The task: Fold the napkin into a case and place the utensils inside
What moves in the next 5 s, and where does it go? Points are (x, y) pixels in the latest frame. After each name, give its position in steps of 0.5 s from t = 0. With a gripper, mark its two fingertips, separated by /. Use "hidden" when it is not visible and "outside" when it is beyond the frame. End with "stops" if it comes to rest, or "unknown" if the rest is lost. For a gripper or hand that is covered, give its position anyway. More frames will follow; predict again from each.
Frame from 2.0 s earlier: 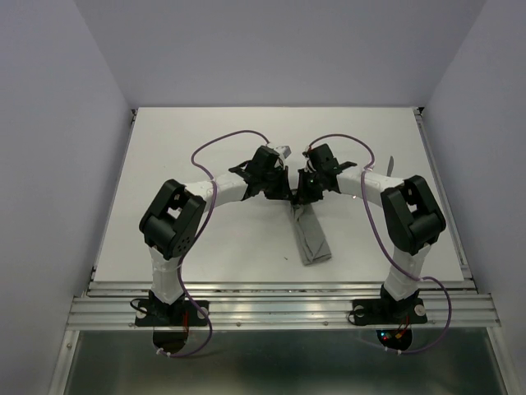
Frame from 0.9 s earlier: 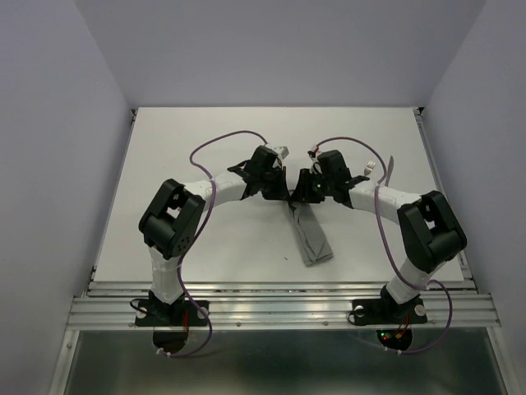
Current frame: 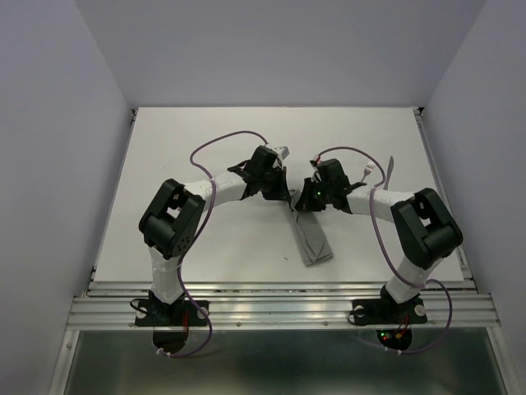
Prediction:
robot's right gripper: (294, 209)/(294, 209) (287, 207)/(287, 207) (289, 204)/(289, 204) (289, 199)/(289, 199) (288, 200)/(288, 200) (283, 203)/(283, 203) (281, 203)/(281, 203) (287, 201)/(287, 201) (289, 204)/(289, 204) (282, 209)/(282, 209) (295, 194)/(295, 194)

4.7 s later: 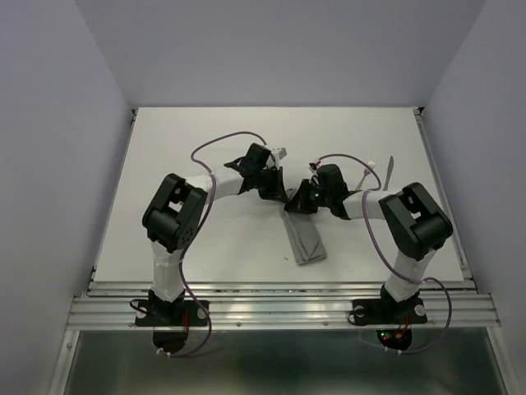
robot's left gripper: (288, 201)/(288, 201) (289, 201)/(289, 201) (290, 200)/(290, 200) (290, 200)/(290, 200) (290, 200)/(290, 200) (288, 200)/(288, 200) (286, 197)/(286, 197) (287, 196)/(290, 196) (284, 196)/(290, 196) (280, 191)/(280, 191) (283, 191)/(283, 191)
robot's right gripper: (284, 208)/(284, 208) (297, 197)/(297, 197) (292, 200)/(292, 200) (285, 199)/(285, 199) (287, 202)/(287, 202) (283, 204)/(283, 204) (280, 199)/(280, 199) (282, 198)/(282, 198) (282, 197)/(282, 197) (285, 195)/(285, 195) (291, 197)/(291, 197)

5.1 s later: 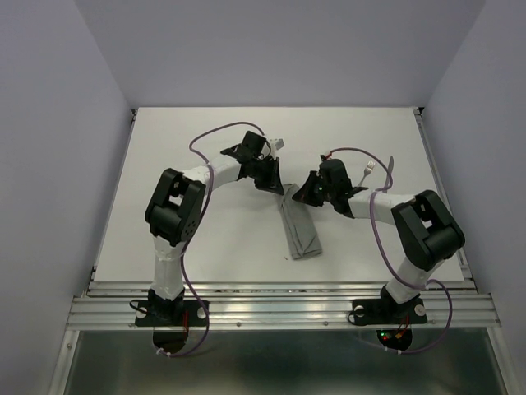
robot's left gripper: (284, 193)/(284, 193) (286, 198)/(286, 198) (287, 199)/(287, 199) (286, 197)/(286, 197) (283, 182)/(284, 182) (267, 189)/(267, 189) (277, 229)/(277, 229) (285, 236)/(285, 236) (291, 237)/(291, 237) (291, 237)/(291, 237) (288, 240)/(288, 240)
robot's right gripper: (292, 197)/(292, 197) (289, 194)/(289, 194) (288, 192)/(288, 192) (292, 191)/(293, 191) (294, 221)/(301, 220) (290, 239)/(304, 236) (294, 239)/(302, 237) (297, 238)/(297, 238) (296, 236)/(296, 236) stops

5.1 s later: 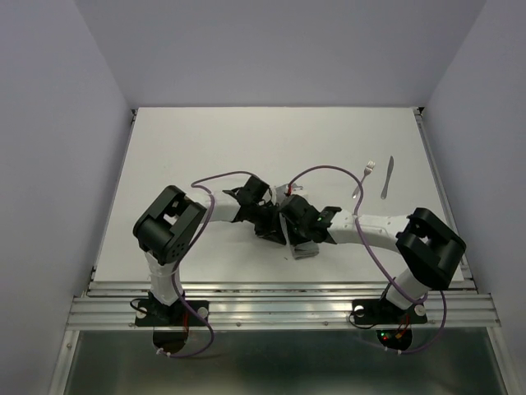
gray cloth napkin: (298, 221) (298, 222) (298, 222) (296, 222) (296, 222) (296, 222) (294, 221) (293, 221) (288, 219) (255, 212) (225, 225)
robot's left gripper: (285, 242)/(285, 242) (263, 228)/(263, 228) (255, 216)/(255, 216) (255, 216)/(255, 216) (256, 216)/(256, 216) (255, 216)/(255, 216) (255, 216)/(255, 216) (255, 215)/(255, 215) (248, 209)/(248, 209) (204, 166)/(204, 166) (188, 165)/(188, 165)
robot's right gripper: (292, 236)/(292, 236) (290, 235)/(299, 233) (291, 224)/(292, 224) (288, 229)/(288, 229) (282, 224)/(295, 221) (283, 233)/(297, 228) (280, 229)/(292, 225) (280, 228)/(292, 223) (283, 222)/(283, 222) (250, 216)/(250, 216) (224, 224)/(224, 224)

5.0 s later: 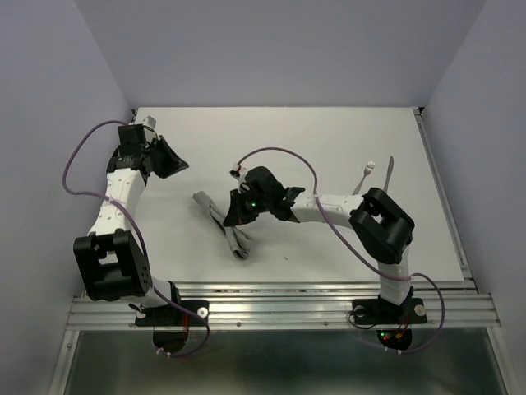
gray cloth napkin: (225, 225) (234, 222) (240, 220) (245, 218) (249, 217) (250, 216) (254, 209) (260, 203) (268, 199) stops
metal fork: (364, 179) (364, 179) (364, 179) (364, 179) (364, 179) (364, 179) (364, 179) (364, 179) (364, 179) (364, 179) (354, 172)
robot's left gripper: (188, 165)/(188, 165) (188, 166)/(188, 166) (189, 168)/(189, 168) (202, 171)/(202, 171) (237, 190)/(237, 190) (233, 194)/(233, 194) (232, 194)/(232, 194) (229, 164)/(229, 164) (221, 149)/(221, 149) (208, 139)/(208, 139) (212, 144)/(212, 144)
robot's right gripper: (224, 224)/(224, 224) (231, 222)/(231, 222) (241, 220)/(241, 220) (252, 215)/(255, 215) (280, 198)/(281, 198) (276, 220)/(276, 220) (275, 230)/(275, 230) (295, 202)/(295, 202) (327, 170)/(341, 172) (347, 179)/(366, 187) (335, 173)/(352, 182)

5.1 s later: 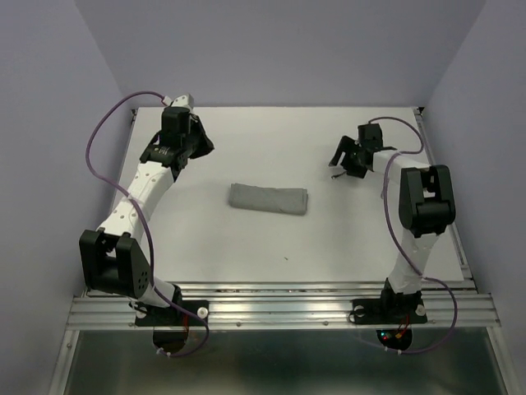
metal fork: (352, 170) (348, 164) (345, 157) (342, 151) (338, 155) (342, 186) (340, 198) (341, 197) (332, 188) (312, 181) (302, 188)
robot's left gripper: (212, 144)/(212, 144) (215, 145)/(215, 145) (218, 146)/(218, 146) (218, 145)/(218, 145) (218, 144)/(218, 144) (225, 150)/(225, 150) (234, 152)/(234, 152) (233, 176)/(233, 176) (231, 181)/(231, 181) (235, 188)/(235, 188) (234, 186)/(234, 186)
robot's right gripper: (329, 165)/(345, 173) (316, 149)/(332, 153) (328, 142)/(348, 141) (329, 151)/(345, 149) (339, 155)/(340, 155) (343, 186)/(343, 186) (340, 197)/(348, 198) (343, 197)/(343, 197) (335, 186)/(335, 186) (303, 182)/(303, 182) (301, 191)/(301, 191)

